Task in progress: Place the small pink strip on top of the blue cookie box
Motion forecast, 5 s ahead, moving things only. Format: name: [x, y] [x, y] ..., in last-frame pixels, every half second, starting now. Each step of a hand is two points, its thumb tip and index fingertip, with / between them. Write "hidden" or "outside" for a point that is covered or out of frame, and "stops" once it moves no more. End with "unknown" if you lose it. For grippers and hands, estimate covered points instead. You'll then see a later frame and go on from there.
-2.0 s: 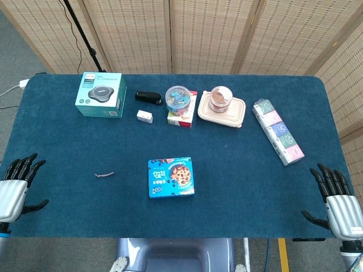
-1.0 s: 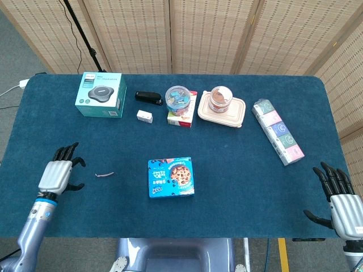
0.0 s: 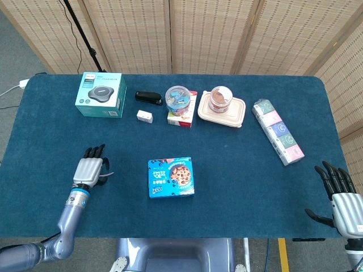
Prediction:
small pink strip: [104, 175] [104, 175] [104, 174] [106, 172] [117, 169] [138, 179] [153, 185] [163, 183] [164, 187] stops
left hand: [107, 177]/[108, 169] [108, 177]/[108, 171] [107, 176]/[107, 172] [108, 174]/[109, 171] [118, 171]/[119, 168] [140, 180]/[142, 175] [156, 185]/[158, 181] [167, 183]/[170, 179] [159, 186]/[177, 169] [128, 173]/[142, 144] [75, 175]/[75, 138]
right hand: [305, 210]/[315, 167] [306, 209]/[316, 166] [306, 209]/[317, 166] [307, 209]/[317, 167] [307, 210]/[317, 167] [306, 210]/[316, 167] [304, 209]/[313, 167] [305, 209]/[314, 165] [304, 209]/[313, 166] [302, 210]/[308, 167] [279, 211]/[275, 171]

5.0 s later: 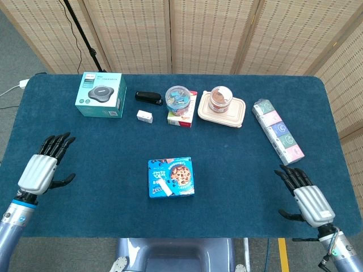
left hand: [75, 175]/[75, 138] [61, 174]/[56, 135] [54, 173]/[45, 133] [49, 173]/[39, 133] [48, 173]/[37, 133] [48, 174]/[38, 134] [48, 174]/[37, 134] [48, 175]/[38, 134] [49, 175]/[39, 135] stops
right hand: [279, 211]/[275, 171] [240, 190]/[221, 177] [188, 188]/[172, 180] [172, 189]/[157, 181] [170, 189]/[156, 182] [171, 189]/[158, 181] [170, 188]/[157, 178] [168, 188]/[155, 180] [168, 189]/[155, 182] [170, 188]/[158, 180] [167, 189]/[155, 182]

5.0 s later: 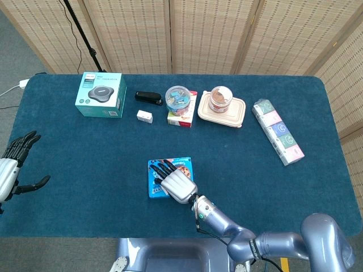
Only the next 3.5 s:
left hand: [50, 176]/[41, 135] [50, 176]/[41, 136] [50, 176]/[41, 136] [50, 176]/[41, 136] [49, 177]/[40, 136] [49, 178]/[41, 138] [48, 187]/[40, 148] [47, 193]/[40, 155]
right hand: [167, 189]/[155, 182] [171, 188]/[158, 180] [168, 191]/[156, 184] [172, 188]/[160, 180] [171, 184]/[159, 174] [191, 170]/[176, 154] [238, 188]/[229, 151] [270, 197]/[268, 158]

